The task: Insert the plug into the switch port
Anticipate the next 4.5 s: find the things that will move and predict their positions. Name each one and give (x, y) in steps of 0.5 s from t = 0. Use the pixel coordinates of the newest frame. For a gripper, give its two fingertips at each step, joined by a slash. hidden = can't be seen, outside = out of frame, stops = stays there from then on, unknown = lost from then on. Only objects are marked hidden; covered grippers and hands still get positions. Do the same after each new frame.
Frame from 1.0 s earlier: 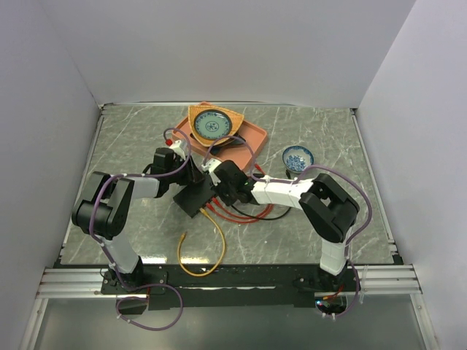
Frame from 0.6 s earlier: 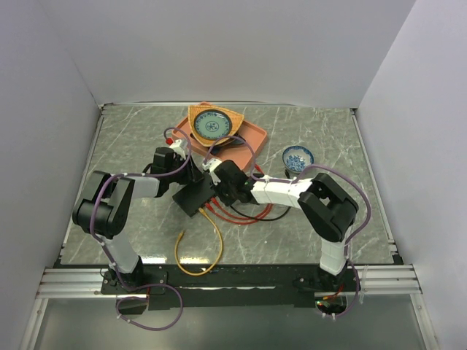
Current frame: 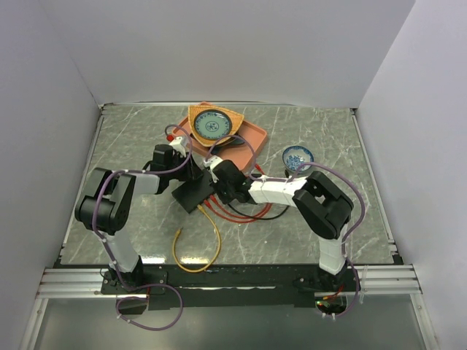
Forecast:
black network switch: (195, 191) (194, 188) (192, 184) (191, 182) (192, 183) (195, 191) (196, 195) stops
yellow cable: (197, 240) (198, 236) (203, 231) (198, 229) (198, 231) (201, 238) (202, 242) stops
red cable: (240, 203) (239, 200) (238, 193) (237, 193) (238, 195) (240, 199) stops
robot's left gripper: (199, 174)/(204, 174) (198, 172)/(203, 172) (195, 168)/(200, 168) (196, 166)/(201, 166) (196, 167)/(201, 167) (194, 178)/(202, 176) (182, 187)/(200, 181) (172, 166)/(191, 162) (163, 162)/(183, 160) (154, 163)/(173, 160)
robot's right gripper: (220, 196)/(220, 195) (220, 191)/(221, 191) (216, 186)/(217, 186) (215, 186)/(216, 186) (217, 187)/(217, 187) (214, 192)/(221, 188) (212, 188)/(229, 178) (224, 178)/(244, 166) (241, 187)/(261, 176) (247, 196)/(267, 185)

